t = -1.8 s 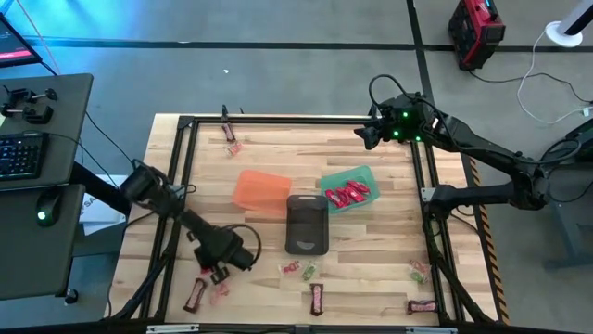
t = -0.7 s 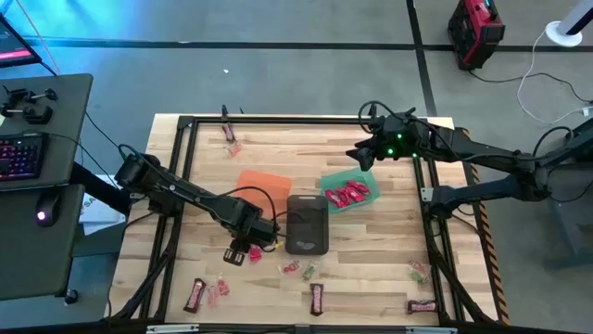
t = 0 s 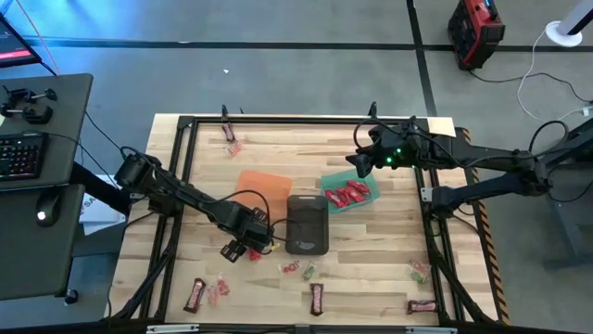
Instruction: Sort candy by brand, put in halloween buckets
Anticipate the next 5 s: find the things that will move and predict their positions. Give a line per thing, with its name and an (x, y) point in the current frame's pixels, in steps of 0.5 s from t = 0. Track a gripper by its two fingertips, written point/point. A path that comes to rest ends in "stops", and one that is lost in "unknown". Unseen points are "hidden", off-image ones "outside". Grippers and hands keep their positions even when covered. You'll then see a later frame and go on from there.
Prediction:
red wrapped candy bar: (254, 253) (262, 246) (297, 208) (346, 179) (343, 188) (341, 195) stops
robot's left gripper: (256, 234)/(246, 247) (254, 240)/(252, 243) (289, 197)/(289, 202) (347, 175)/(348, 181) (336, 177)/(339, 190) (294, 164)/(300, 174) (273, 155)/(281, 163) stops
robot's right gripper: (346, 158)/(355, 152) (347, 159)/(357, 153) (357, 143)/(365, 136) (362, 135)/(370, 129) (365, 143)/(374, 136) (363, 183)/(371, 177) (401, 258)/(409, 250) (413, 270)/(423, 260) (413, 267)/(415, 265) (407, 259)/(407, 259) (401, 260)/(401, 259)

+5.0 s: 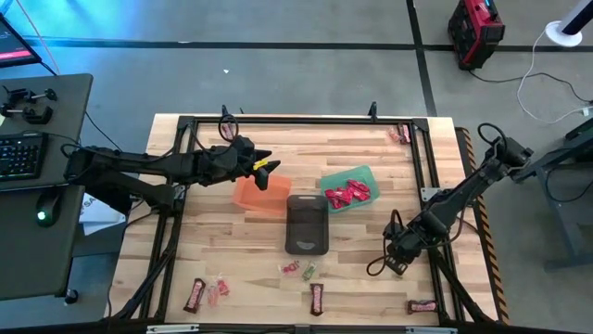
robot's left gripper: (272, 153)/(280, 161) (272, 153)/(280, 161) (272, 153)/(280, 161) (272, 153)/(280, 161) (270, 147)/(277, 156) (269, 147)/(276, 155) (271, 150)/(277, 159) (273, 154)/(278, 164) (274, 153)/(279, 162) (271, 130)/(277, 138) (264, 116)/(272, 122)
robot's right gripper: (401, 260)/(401, 259) (393, 253)/(400, 247) (391, 251)/(398, 245) (392, 252)/(395, 249) (351, 227)/(352, 227) (297, 233)/(297, 233) (296, 233)/(298, 224) (341, 242)/(343, 227) (369, 170)/(382, 167) (383, 133)/(396, 131) (383, 131)/(395, 127)

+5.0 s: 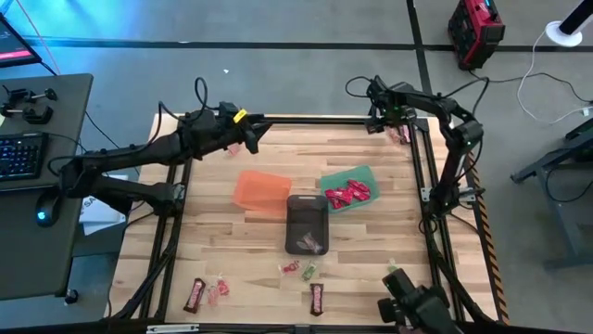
pink candy in clear wrapper: (394, 135) (394, 135) (393, 130) hidden hidden hidden (309, 225) stops
pink candy in clear wrapper: (234, 148) (234, 148) (234, 148) (234, 148) hidden hidden hidden hidden hidden hidden (262, 163)
robot's left gripper: (264, 116)/(272, 122) (265, 122)/(272, 129) (264, 123)/(271, 130) (258, 115)/(267, 121) (266, 144)/(271, 152) (259, 155)/(265, 163) (234, 139)/(243, 144) (225, 144)/(235, 146) (226, 151)/(235, 153) (228, 147)/(229, 148) (269, 180)/(269, 180)
robot's right gripper: (383, 131)/(395, 127) (385, 132)/(392, 130) (388, 126)/(388, 126) (338, 142)/(338, 142) (313, 211)/(313, 211) (306, 222)/(308, 220) (322, 190)/(330, 184) (326, 185)/(335, 179) (326, 187)/(335, 181) (326, 187)/(335, 180) (336, 159)/(346, 153)

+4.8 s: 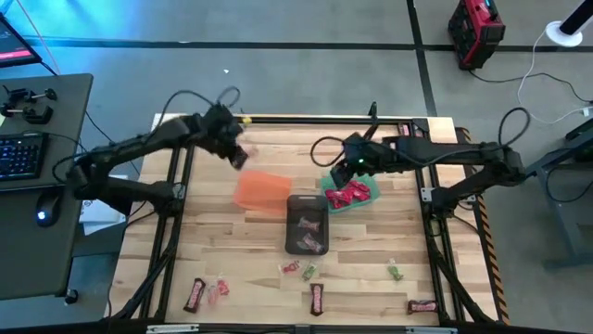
pink candy in clear wrapper: (251, 150) (279, 183) (307, 215) (318, 228) stops
pink candy in clear wrapper: (291, 267) (291, 267) (291, 267) (291, 267) (291, 267) (291, 267) (285, 268) (262, 273) stops
robot's left gripper: (247, 158)/(247, 158) (297, 206)/(297, 207) (295, 209)/(296, 217) (259, 225)/(260, 235) (274, 253)/(274, 264) (283, 263)/(285, 274) (283, 267)/(283, 271) (269, 257)/(269, 258) (262, 254)/(262, 257) (256, 259)/(257, 271) (257, 258)/(258, 269)
robot's right gripper: (333, 168)/(342, 162) (337, 156)/(347, 151) (337, 158)/(347, 152) (334, 182)/(342, 176) (356, 212)/(366, 205) (360, 214)/(368, 204) (358, 211)/(367, 201) stops

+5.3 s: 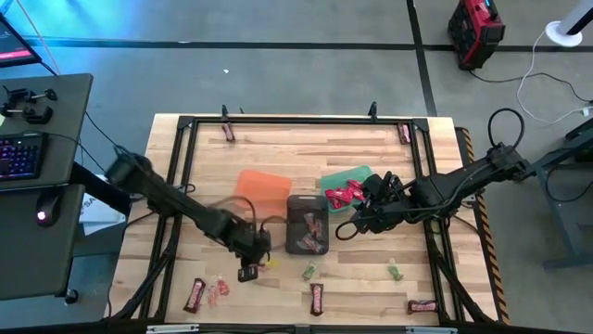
pink candy in clear wrapper: (261, 265) hidden hidden hidden (297, 232) (297, 232) (297, 232) (297, 232) hidden hidden (297, 232)
pink candy in clear wrapper: (222, 288) (222, 288) (222, 288) (222, 288) (222, 288) (222, 289) hidden hidden hidden (316, 238) (317, 239)
robot's left gripper: (259, 261)/(259, 262) (298, 222)/(298, 222) (305, 217)/(307, 225) (250, 258)/(248, 269) (220, 272)/(215, 283) (224, 278)/(216, 286) (224, 276)/(216, 284) (223, 268)/(222, 269) (282, 239)/(282, 240) (309, 229)/(308, 238) (269, 212)/(271, 227)
robot's right gripper: (354, 205)/(363, 196) (353, 196)/(362, 188) (351, 197)/(361, 189) (351, 200)/(361, 192) (351, 200)/(360, 192) (351, 200)/(360, 191) (351, 200)/(360, 192) (351, 200)/(360, 192) (349, 197)/(359, 189) (349, 195)/(359, 188) (367, 239)/(375, 229)

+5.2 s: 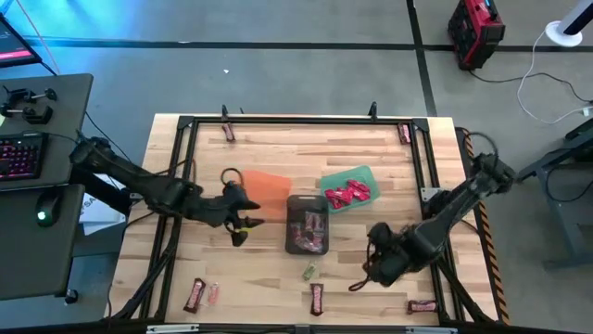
robot's right gripper: (375, 259)/(385, 250) (388, 270)/(399, 264) (384, 272)/(393, 268) (365, 257)/(365, 257) (304, 225)/(304, 225) (295, 227)/(300, 218) (304, 270)/(297, 253) (312, 279)/(299, 269) (313, 280)/(301, 271) (311, 275)/(304, 270) (293, 262)/(292, 261)

